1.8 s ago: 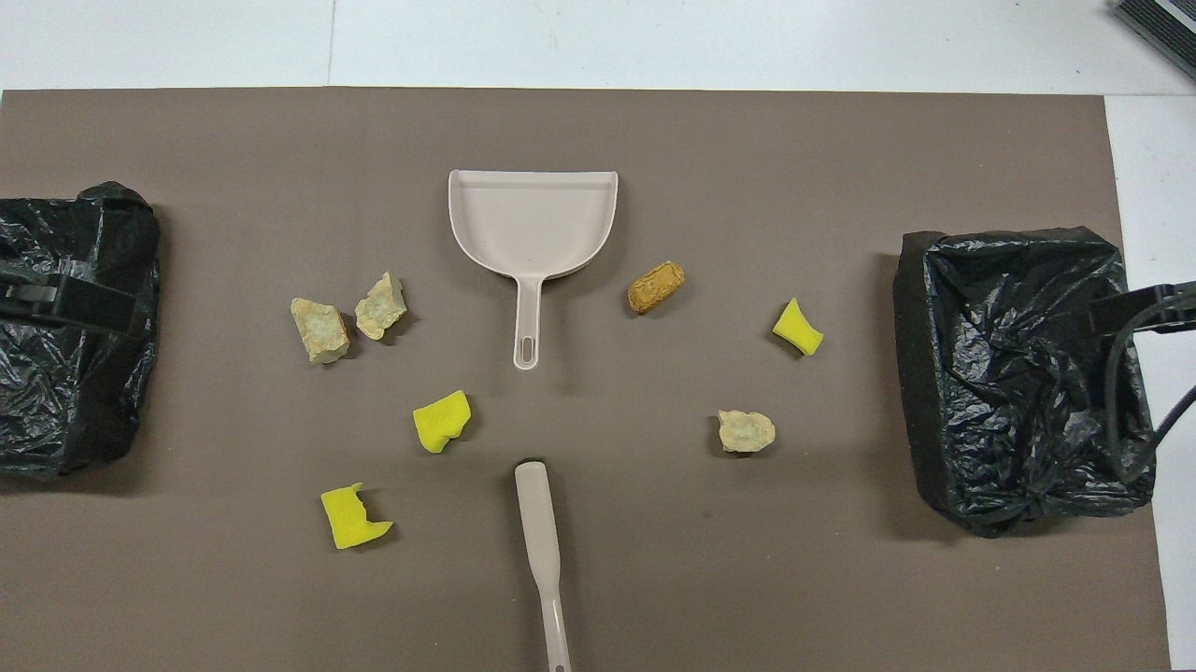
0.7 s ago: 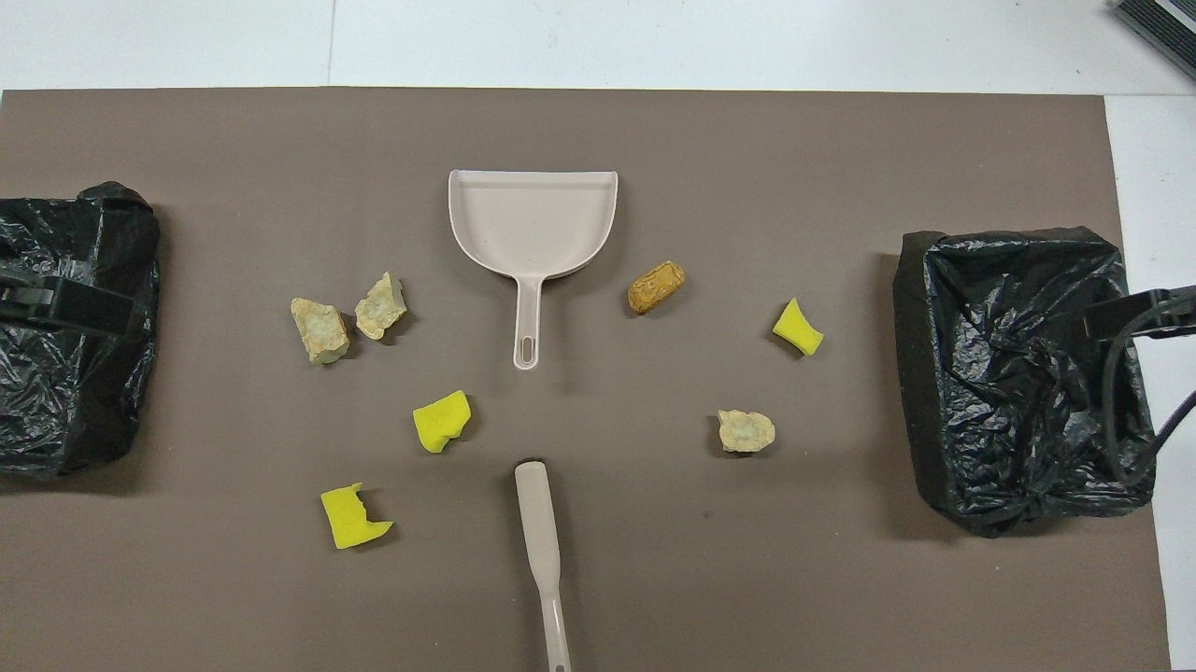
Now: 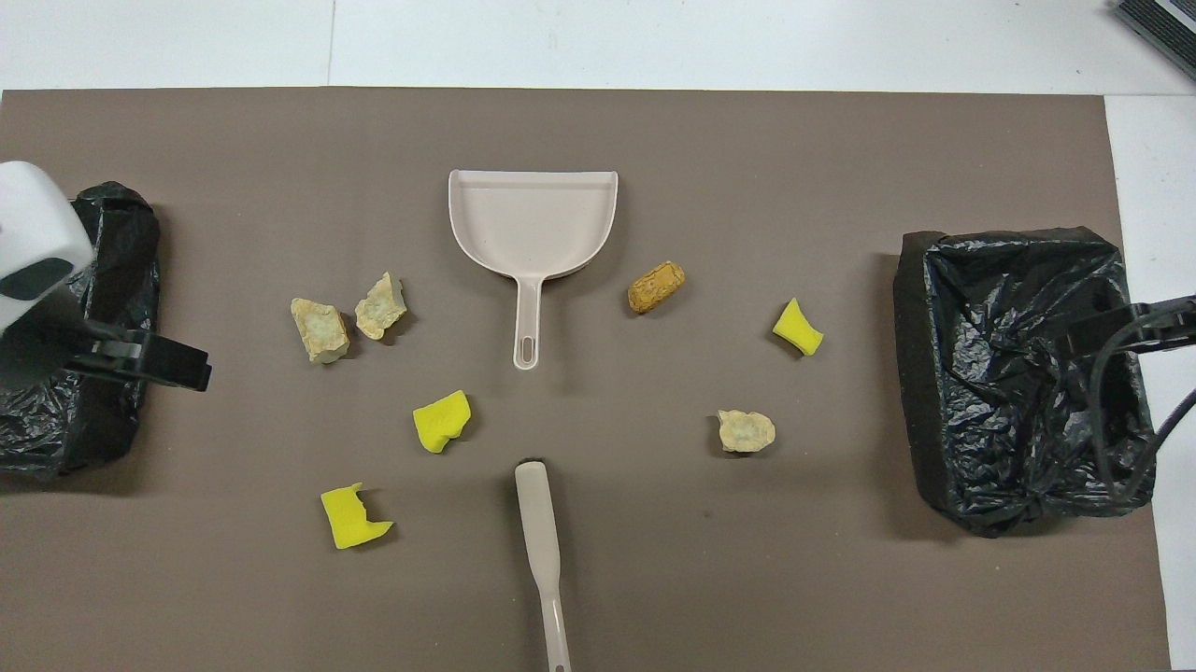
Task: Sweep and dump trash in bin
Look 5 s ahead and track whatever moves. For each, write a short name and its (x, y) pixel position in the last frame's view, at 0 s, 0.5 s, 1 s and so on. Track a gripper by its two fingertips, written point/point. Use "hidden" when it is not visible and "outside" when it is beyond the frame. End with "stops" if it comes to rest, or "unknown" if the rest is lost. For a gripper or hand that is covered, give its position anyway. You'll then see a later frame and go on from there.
beige dustpan: (533, 252) (533, 252) (533, 252) (533, 252) (533, 252) (533, 252) (533, 252) (531, 251) (531, 250) (521, 242) (520, 228)
beige hand brush: (544, 569) (544, 569) (544, 569) (544, 569) (544, 569) (544, 569) (544, 569) (452, 548) (369, 512) (288, 514) (310, 559)
robot's left gripper: (195, 374)/(90, 359) (362, 439)/(266, 424) (489, 511)/(403, 502) (569, 579)/(492, 575) (582, 608)/(509, 604) (575, 616)/(515, 612) (551, 612)/(531, 611) (485, 582)/(464, 585) (350, 521)/(328, 528) (293, 531)/(271, 540) (325, 581)/(304, 592)
robot's right gripper: (1160, 339)/(1065, 348) (1051, 333)/(964, 350) (915, 326)/(833, 336) (773, 318)/(693, 314) (671, 324)/(596, 309) (591, 343)/(522, 325) (570, 347)/(507, 334) (559, 340)/(521, 337) (562, 318)/(523, 322) (546, 328)/(519, 332) (552, 325)/(529, 330)

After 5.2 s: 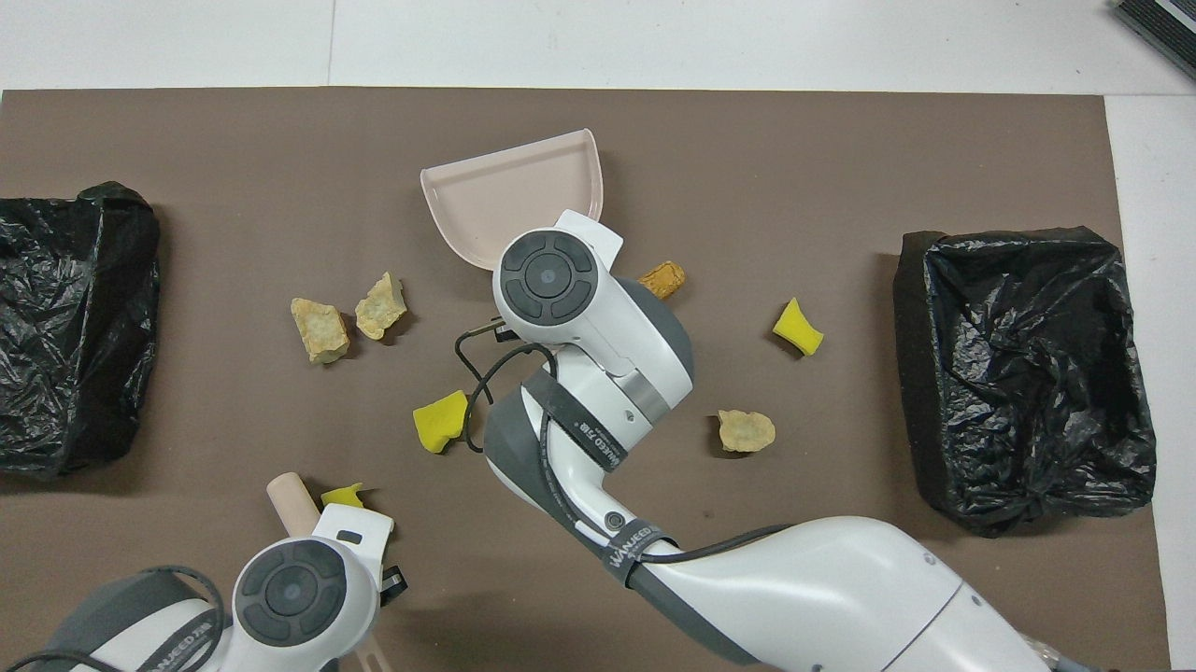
beige dustpan: (521, 222) (560, 257) (601, 301) (618, 358) (629, 385) (596, 394) (594, 388) (590, 379) (580, 360) (573, 358) (567, 357)
beige hand brush: (333, 579) (360, 544) (388, 477) (399, 474) (404, 472) (414, 472) (386, 429) (343, 364) (248, 310) (219, 308) (282, 330)
yellow-green sponge chunk: (441, 420) (441, 420) (461, 416) (487, 420) (493, 423) (497, 427) (524, 420) (564, 409) (569, 394) (560, 395) (554, 392)
notched yellow-green sponge piece: (353, 515) (368, 476) (405, 408) (431, 406) (443, 410) (466, 418) (489, 395) (522, 359) (526, 326) (515, 323) (511, 323)
bread piece with striped crust: (320, 330) (320, 330) (320, 330) (320, 330) (320, 330) (320, 330) hidden hidden (320, 330) (320, 330) (343, 344)
robot's left gripper: (360, 603)/(340, 615) (395, 571)/(378, 585) (417, 497)/(399, 508) (418, 501)/(398, 505) (419, 502)/(398, 503) (449, 502)/(430, 499) (492, 499)/(472, 495) (385, 408)/(363, 409) (247, 345)/(226, 341) (208, 337)/(187, 332) (281, 364)/(263, 357)
robot's right gripper: (566, 316)/(542, 323) (650, 320)/(632, 336) (712, 325)/(701, 349) (736, 331)/(738, 356) (709, 358)/(713, 383) (693, 356)/(696, 380) (698, 355)/(703, 378) (693, 360)/(695, 384) (684, 345)/(683, 370) (672, 346)/(671, 371) (664, 343)/(663, 367)

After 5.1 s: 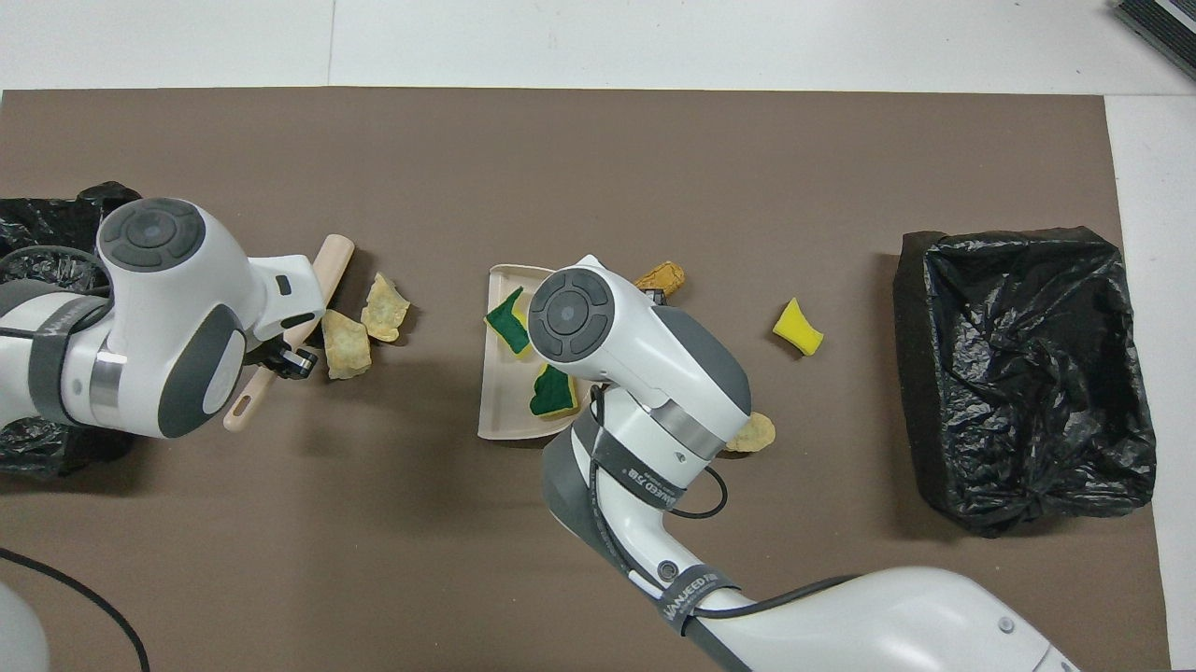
beige dustpan: (566, 357) (565, 355) (556, 353) (552, 359) (548, 371) (548, 373) (548, 373) (559, 374) (598, 357) (659, 326) (781, 296)
beige hand brush: (290, 332) (398, 383) (447, 409) (417, 432) (400, 462) (473, 450) (461, 448) (436, 474) (476, 537) (513, 584) (534, 588)
yellow-green sponge chunk: (553, 392) (557, 392) (552, 387) (549, 392) (551, 400) (564, 401) (564, 401) (578, 399) (618, 381) (681, 351) (814, 323)
notched yellow-green sponge piece: (510, 323) (525, 331) (529, 322) (525, 327) (524, 333) (534, 327) (534, 327) (549, 327) (591, 312) (653, 282) (776, 249)
bread piece with striped crust: (346, 345) hidden hidden hidden (439, 395) (505, 373) (508, 373) (520, 378) (557, 364) (614, 335) (736, 304)
pale bread piece: (385, 308) (467, 362) (505, 390) (501, 396) (507, 403) (538, 398) (542, 399) (554, 398) (593, 383) (654, 354) (780, 326)
robot's left gripper: (290, 368)/(272, 360) (411, 425)/(394, 416) (439, 441)/(420, 435) (368, 482)/(347, 485) (440, 488)/(421, 494) (496, 478)/(477, 482) (484, 476)/(464, 480) (445, 508)/(424, 512) (484, 583)/(463, 585) (527, 642)/(506, 643) (547, 633)/(528, 634)
robot's right gripper: (664, 343)/(663, 368) (666, 344)/(665, 368) (650, 339)/(650, 362) (647, 340)/(647, 364) (647, 348)/(649, 372) (647, 349)/(649, 372) (648, 350)/(650, 373) (656, 353)/(658, 377) (685, 340)/(688, 365) (778, 296)/(780, 322) (922, 259)/(925, 288)

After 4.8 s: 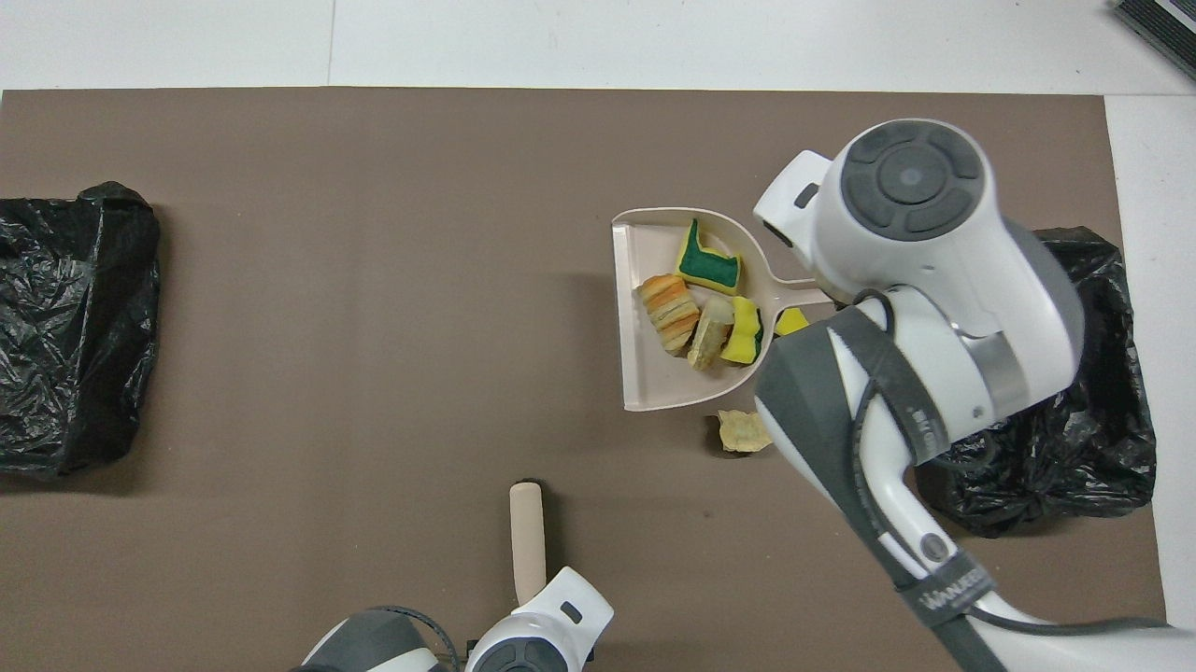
beige dustpan: (714, 304) (858, 286) (1008, 313) (1067, 315) (1085, 345) (1108, 362) (1139, 360) (1159, 361) (1121, 350) (1002, 325) (857, 283)
yellow-green sponge chunk: (742, 330) (895, 314) (1054, 337) (1117, 340) (1110, 364) (1082, 398) (1019, 422) (970, 411) (962, 416) (962, 416) hidden
notched yellow-green sponge piece: (708, 258) (853, 239) (1002, 263) (1063, 267) (1073, 296) (1062, 327) (1010, 349) (968, 355) (968, 357) hidden hidden
bread piece with striped crust: (669, 312) (811, 295) (965, 321) (1024, 325) (1026, 348) (1022, 365) (1017, 368) (1019, 365) (1019, 366) hidden hidden
pale bread piece: (710, 332) (860, 319) (1015, 343) (1078, 345) (1071, 369) (1043, 405) (1007, 439) (1011, 441) (1011, 441) (1011, 441) hidden
robot's left gripper: (544, 638)/(524, 639) (553, 630)/(522, 632) (564, 546)/(492, 547) (446, 405)/(363, 396) (262, 319)/(164, 307) (151, 295)/(42, 278) (135, 292)/(26, 278) (148, 295)/(39, 278) (119, 311)/(9, 298) stops
robot's right gripper: (846, 272)/(849, 301) (1016, 259)/(1020, 289) (1169, 280)/(1176, 310) outside outside outside outside outside outside (1178, 348)/(1171, 378) (994, 341)/(978, 365)

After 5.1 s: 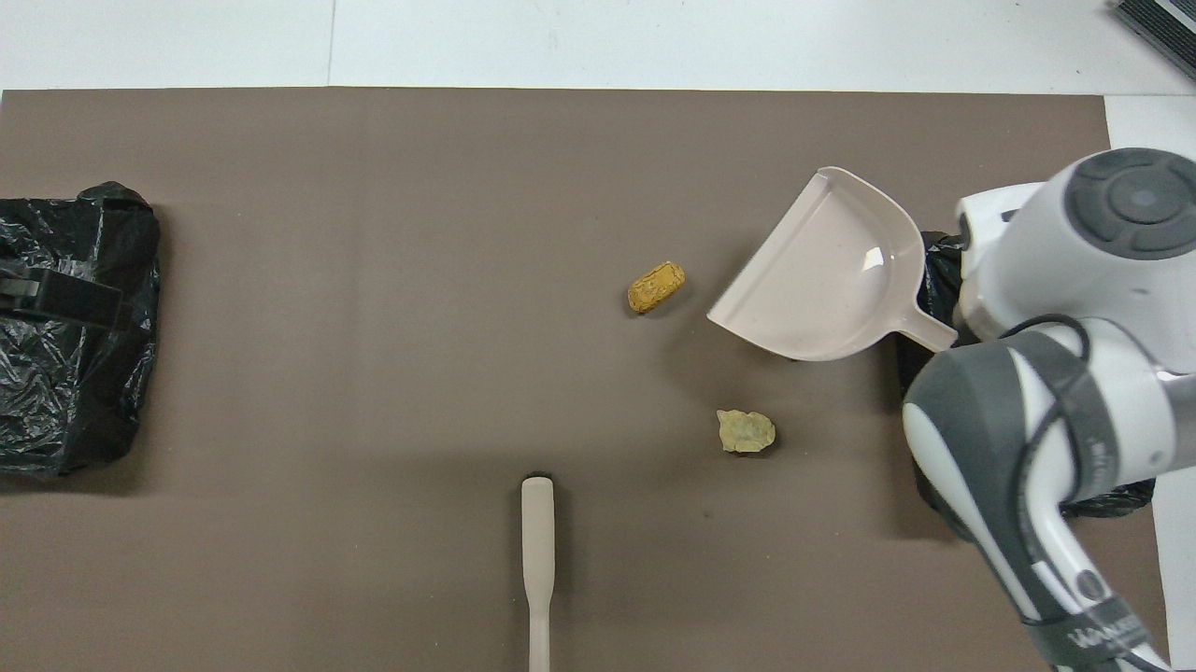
beige dustpan: (841, 278) (732, 245) (688, 246) (620, 260) (569, 274) (531, 289) stops
robot's left gripper: (118, 315)/(7, 302) (109, 320)/outside (109, 321)/outside (103, 321)/outside (111, 326)/(2, 313) (116, 320)/(8, 307) (127, 314)/(20, 297) (172, 293)/(70, 273) (301, 254)/(211, 237) (457, 256)/(378, 248) (532, 300)/(462, 294)
robot's right gripper: (968, 340)/(950, 363) (821, 334)/(799, 350) (734, 364)/(707, 373) (648, 381)/(621, 385) (571, 373)/(546, 374) (543, 379)/(516, 379) (568, 364)/(495, 364) (575, 395)/(500, 397) (559, 502)/(483, 502) (567, 611)/(493, 604) (575, 670)/(510, 663)

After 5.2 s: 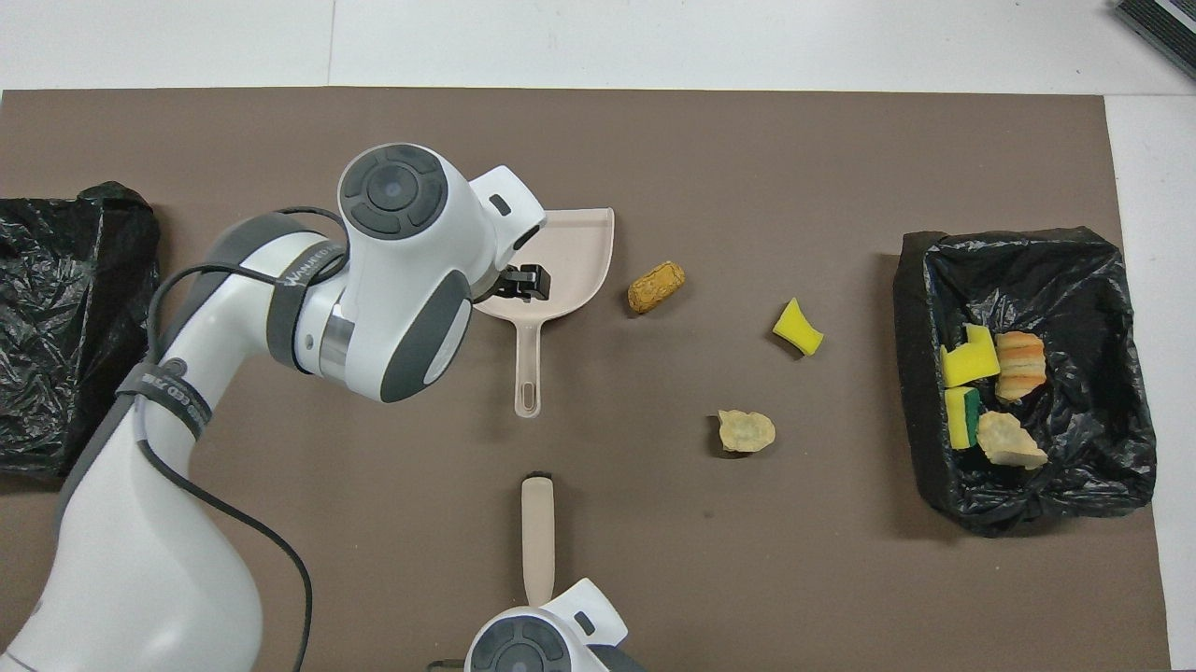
beige dustpan: (529, 293) (529, 293) (521, 272) (494, 269) (463, 277) (458, 282) (466, 268) (470, 263) (476, 284) (488, 296) (490, 297)
beige hand brush: (538, 582) (538, 582) (558, 566) (638, 517) (744, 456) (844, 396) (835, 403) (825, 403) (762, 372) (784, 385) (787, 386)
small yellow sponge wedge: (798, 329) (798, 329) (798, 329) (798, 329) (798, 329) (798, 329) (795, 328) (782, 326) (735, 311) (754, 310) (757, 310)
robot's left gripper: (549, 323)/(481, 318) (553, 337)/(486, 333) (517, 320)/(490, 316) (471, 326)/(448, 316) (408, 323)/(389, 305) (384, 315)/(372, 291) (397, 285)/(390, 260) (407, 283)/(404, 258) (422, 295)/(422, 270) (430, 299)/(429, 275) (431, 304)/(430, 280)
robot's right gripper: (571, 666)/(513, 659) (556, 651)/(514, 648) (553, 632)/(534, 630) (627, 586)/(607, 582) (757, 512)/(736, 511) (881, 443)/(860, 446) (857, 451)/(838, 456) (785, 445)/(766, 447) (799, 407)/(779, 408) (796, 448)/(777, 449) (766, 484)/(746, 483)

